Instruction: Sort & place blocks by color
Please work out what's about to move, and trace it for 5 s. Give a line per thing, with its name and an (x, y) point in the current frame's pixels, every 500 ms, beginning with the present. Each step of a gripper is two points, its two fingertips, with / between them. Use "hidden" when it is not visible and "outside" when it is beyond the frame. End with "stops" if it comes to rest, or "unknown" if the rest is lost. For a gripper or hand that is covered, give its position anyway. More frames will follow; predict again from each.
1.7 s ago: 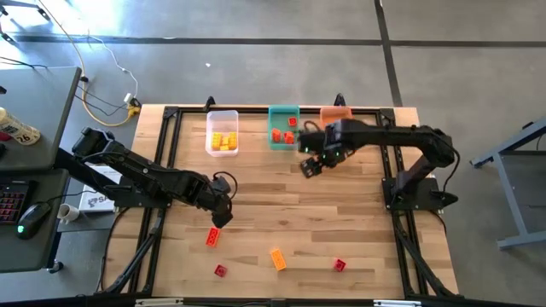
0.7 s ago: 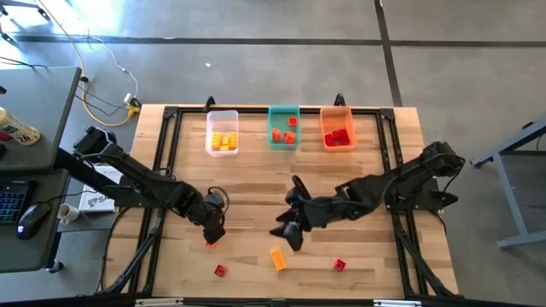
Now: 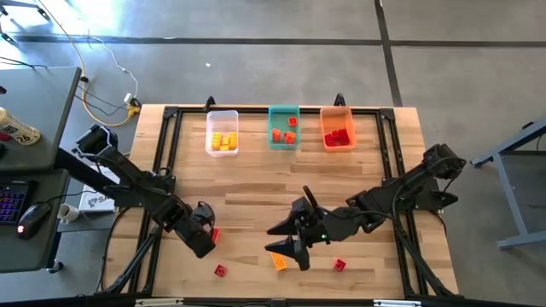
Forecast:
robot's right gripper: (266, 246)/(268, 232) (262, 257)/(266, 245) (273, 264)/(282, 255) (274, 268)/(284, 260) (273, 263)/(284, 257) (270, 256)/(282, 250) (272, 256)/(283, 250) (272, 264)/(283, 258) (278, 257)/(287, 252) (286, 247)/(293, 243) (283, 248)/(288, 244)

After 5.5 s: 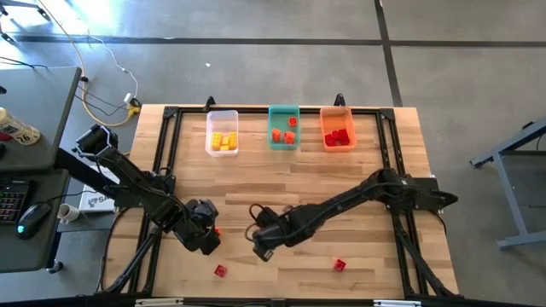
long yellow brick: hidden hidden hidden (237, 193) (238, 191) (238, 189) (239, 187) (241, 191) (239, 190) (237, 186) (231, 175)
robot's left gripper: (213, 226)/(218, 234) (226, 212)/(230, 221) (236, 193)/(237, 202) (239, 191)/(238, 201) (242, 190)/(238, 201) (242, 189)/(238, 199) (241, 187)/(238, 196) (240, 188)/(237, 197) (240, 189)/(238, 196) (240, 189)/(238, 194) (229, 173)/(230, 178)
robot's right gripper: (266, 237)/(270, 232) (252, 215)/(255, 209) (246, 203)/(249, 196) (238, 199)/(240, 193) (238, 200)/(239, 194) (239, 196)/(240, 190) (242, 193)/(243, 188) (243, 197)/(244, 191) (241, 197)/(242, 191) (240, 198)/(242, 188) (256, 198)/(261, 187)

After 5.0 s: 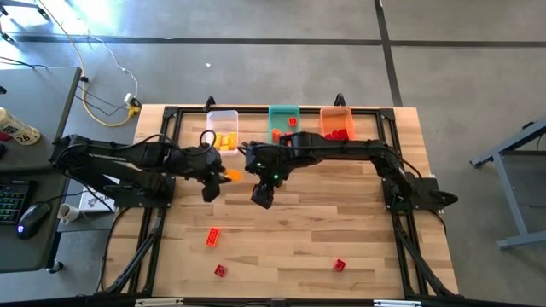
long yellow brick: (231, 175) (226, 150) (225, 137) (225, 132) hidden hidden (221, 131) stops
robot's left gripper: (229, 173)/(230, 178) (224, 151)/(226, 155) (222, 134)/(225, 137) (220, 128)/(225, 132) (222, 129)/(229, 134) (222, 129)/(230, 135) (223, 132)/(231, 137) (229, 145)/(237, 151) (224, 171)/(232, 178) (222, 194)/(228, 202) (217, 204)/(223, 214)
robot's right gripper: (256, 198)/(261, 187) (259, 199)/(264, 188) (262, 200)/(268, 188) (265, 198)/(270, 186) (265, 198)/(271, 186) (270, 201)/(276, 189) (287, 211)/(292, 198) (303, 232)/(306, 218) (308, 245)/(311, 231) (314, 255)/(317, 241) (325, 262)/(329, 247)

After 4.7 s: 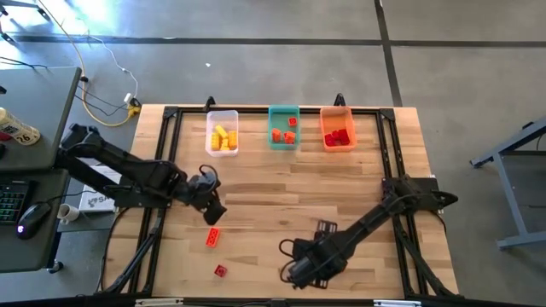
robot's right gripper: (318, 259)/(321, 244) (334, 262)/(338, 249) (341, 261)/(344, 247) (347, 249)/(351, 236) (342, 258)/(349, 248) (333, 265)/(340, 255) (337, 271)/(344, 261) (336, 269)/(343, 259) (339, 268)/(342, 263) (330, 258)/(334, 254) (321, 225)/(327, 222)

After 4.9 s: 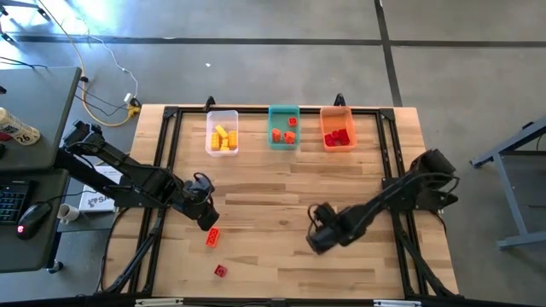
long orange brick: (212, 237) (212, 237) (212, 237) (212, 237) (212, 237) (212, 237) hidden (213, 235) (214, 235) (224, 234) (235, 234)
robot's left gripper: (211, 207)/(218, 215) (212, 206)/(217, 216) (212, 206)/(217, 217) (210, 209)/(218, 216) (207, 218)/(217, 223) (208, 230)/(218, 234) (205, 234)/(216, 238) (205, 235)/(216, 240) (206, 236)/(211, 240) (220, 238)/(224, 242) (231, 235)/(233, 240)
robot's right gripper: (322, 233)/(327, 229) (321, 195)/(327, 193) (326, 168)/(332, 165) (338, 142)/(343, 139) (342, 134)/(346, 131) (340, 136)/(346, 132) (338, 137)/(346, 131) (338, 137)/(348, 131) (333, 145)/(343, 139) (320, 162)/(329, 155) (299, 185)/(306, 177)

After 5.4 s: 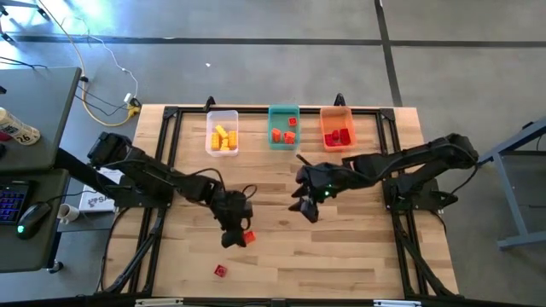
long orange brick: (246, 239) (254, 235) (260, 218) (263, 211) (267, 202) (267, 198) (266, 194) (266, 190) (270, 181) (277, 164) (282, 153)
robot's left gripper: (244, 240)/(244, 245) (255, 240)/(254, 242) (261, 226)/(258, 226) (264, 218)/(260, 218) (269, 210)/(266, 209) (271, 202)/(269, 201) (266, 201)/(264, 199) (270, 195)/(267, 192) (276, 183)/(273, 183) (279, 163)/(279, 164) (279, 146)/(281, 149)
robot's right gripper: (289, 208)/(292, 196) (282, 222)/(280, 208) (274, 212)/(272, 197) (275, 215)/(271, 199) (273, 209)/(268, 193) (271, 202)/(268, 187) (270, 197)/(268, 188) (270, 194)/(269, 189) (272, 185)/(272, 181) (279, 172)/(279, 168) (284, 147)/(286, 143)

